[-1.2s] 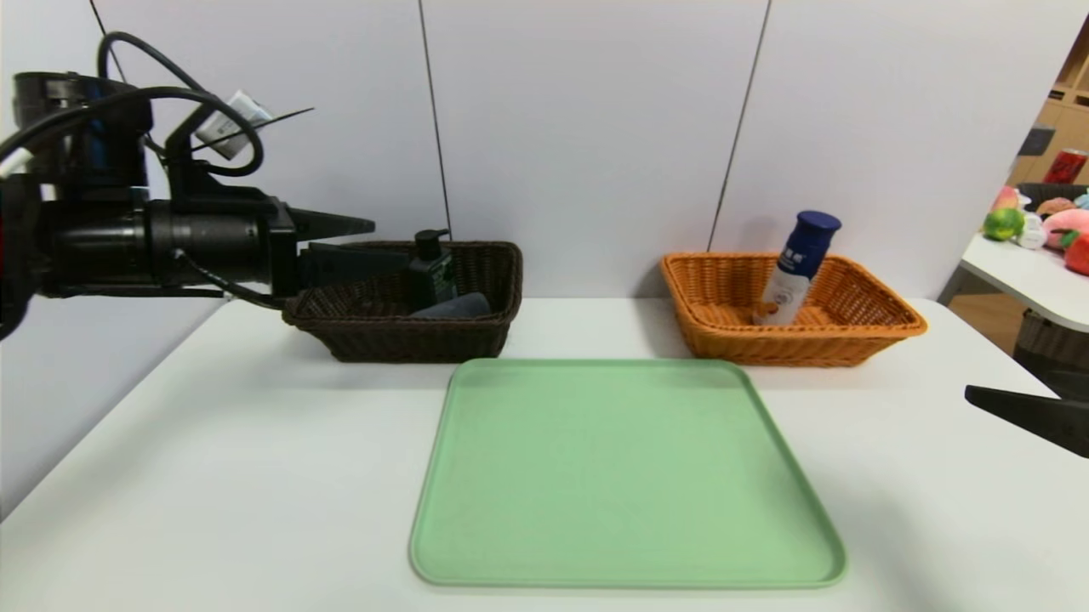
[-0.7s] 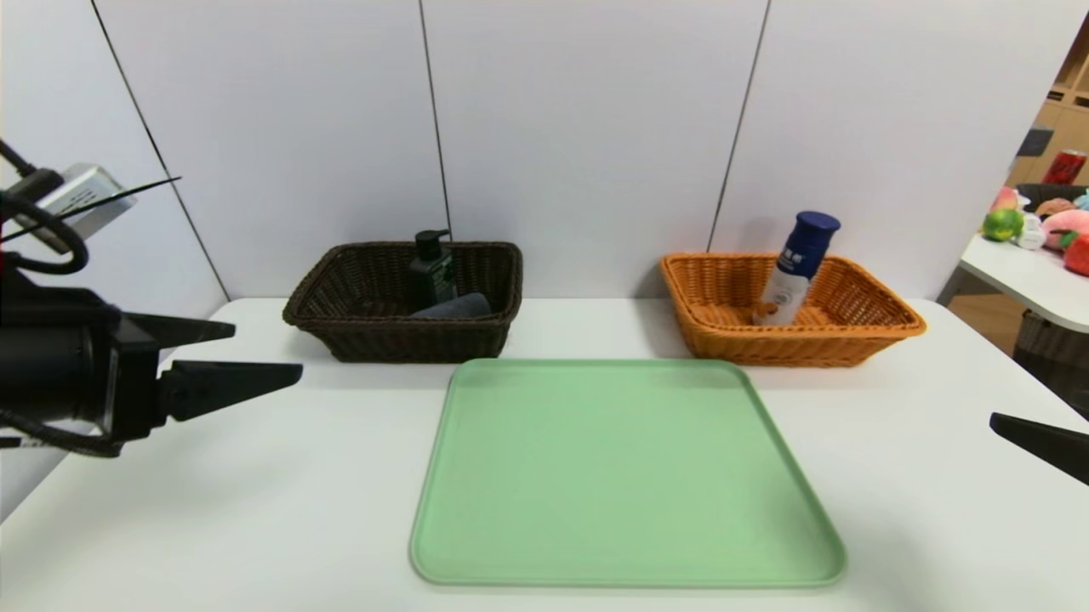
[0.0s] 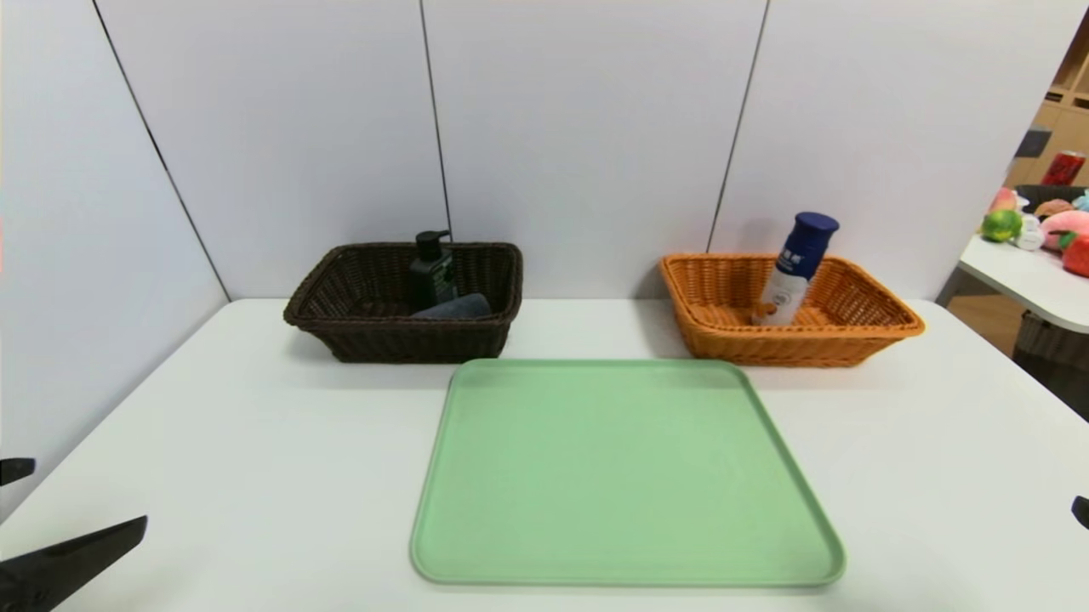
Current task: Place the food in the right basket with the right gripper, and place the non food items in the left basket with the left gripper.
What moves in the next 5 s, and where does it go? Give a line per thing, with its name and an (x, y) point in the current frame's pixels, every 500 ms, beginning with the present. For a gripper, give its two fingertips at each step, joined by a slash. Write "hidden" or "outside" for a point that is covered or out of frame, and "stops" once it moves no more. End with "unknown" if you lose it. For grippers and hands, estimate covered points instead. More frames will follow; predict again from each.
robot's left gripper: (15, 481)/(126, 531) outside outside outside outside outside outside outside outside outside outside
robot's right gripper: (1087, 503)/outside outside outside outside outside outside outside outside outside outside outside

